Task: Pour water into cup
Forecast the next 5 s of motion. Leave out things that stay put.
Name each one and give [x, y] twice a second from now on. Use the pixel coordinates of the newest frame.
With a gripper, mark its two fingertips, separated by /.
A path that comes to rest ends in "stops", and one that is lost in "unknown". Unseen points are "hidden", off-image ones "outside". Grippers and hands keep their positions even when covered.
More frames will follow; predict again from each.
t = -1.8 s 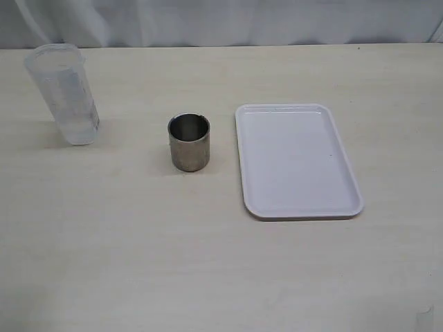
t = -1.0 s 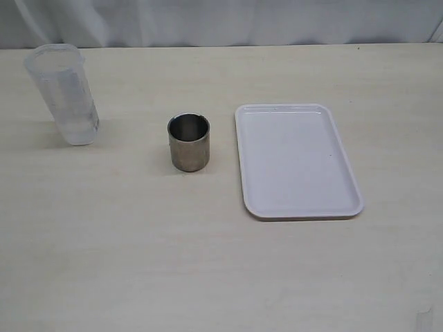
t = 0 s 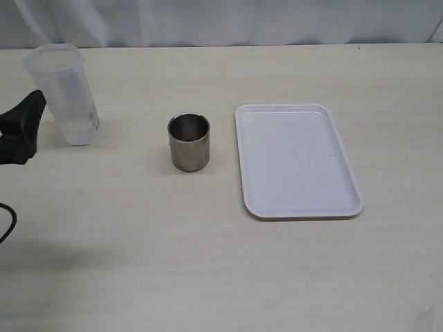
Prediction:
robot's left gripper: outside/[35, 91] [16, 87]/[80, 99] [34, 86]/[92, 95] [44, 76]/[99, 84] [49, 70]/[103, 79] [60, 74]/[96, 80] stops
robot's right gripper: outside outside outside outside outside outside outside [294, 120]/[339, 77] [229, 146]/[251, 107] [192, 156]/[211, 116] [178, 154]/[200, 116]

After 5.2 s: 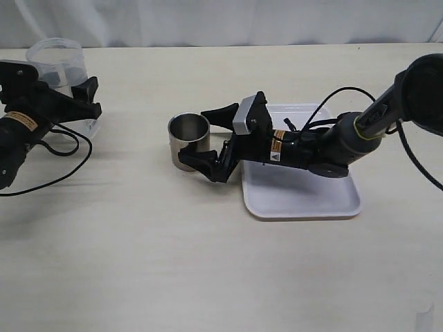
clear plastic container: [66, 90] [66, 90] [67, 90] [72, 91] [97, 88] [128, 65] [141, 60] [149, 63] [151, 69] [152, 73] [153, 74]
steel cup: [189, 142] [189, 140] [190, 137] [190, 133] stops
robot's left gripper: [60, 74]/[97, 81] [60, 74]/[97, 81] [60, 74]/[97, 81] [66, 75]/[102, 82] [99, 71]/[130, 86] [135, 44]/[162, 67] [152, 39]/[174, 71] [159, 44]/[174, 82] [161, 43]/[172, 83] stops
robot's right gripper: [178, 154]/[199, 117] [163, 157]/[184, 120] [163, 155]/[184, 120] [166, 147]/[183, 122] stops

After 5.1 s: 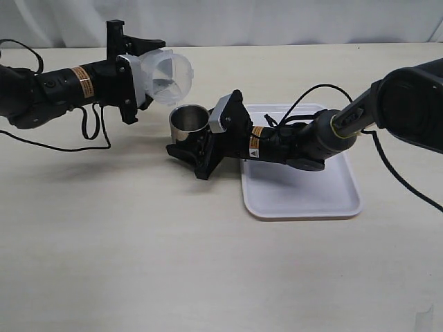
clear plastic container: [153, 74] [156, 71] [154, 68] [155, 67] [157, 64] [159, 62] [162, 62] [165, 60] [165, 60] [164, 56] [159, 44]
robot's left gripper: [166, 43]/[170, 83] [167, 39]/[169, 77] [167, 39]/[168, 77] [172, 42]/[169, 78] [174, 42]/[168, 75] [177, 38]/[170, 70] [185, 42]/[175, 72] [186, 39]/[177, 70] [186, 39]/[177, 70] [186, 37]/[178, 68] [179, 20]/[179, 57]

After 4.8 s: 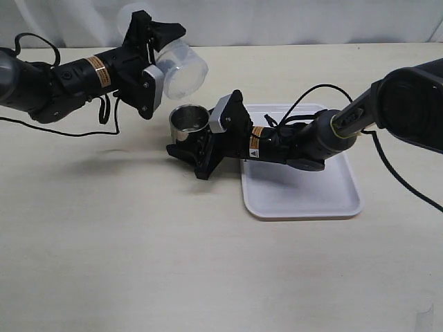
clear plastic container: [164, 52] [150, 33] [107, 33] [64, 35] [59, 45] [60, 53] stops
robot's left gripper: [184, 28]/[179, 62] [161, 6]/[174, 46] [113, 14]/[147, 37] [53, 17]/[89, 20] [48, 35]/[83, 39] [50, 39]/[85, 43] [48, 39]/[86, 43] [41, 38]/[92, 44] [33, 47]/[87, 54] [2, 29]/[65, 37] outside

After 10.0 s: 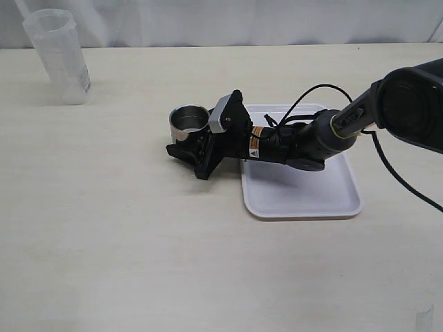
steel cup: [190, 133] [190, 133] [190, 133] [190, 133] [190, 133] [190, 133] [190, 133] [191, 124] [223, 81] [272, 84] [281, 102]
robot's right gripper: [166, 148]/[182, 123] [166, 148]/[182, 123] [166, 148]/[182, 123] [166, 148]/[182, 123] [166, 148]/[182, 123] [166, 148]/[182, 123] [166, 148]/[182, 122] [169, 142]/[185, 116] [185, 91]/[205, 67] [250, 95]/[272, 77] [255, 107]/[278, 88]

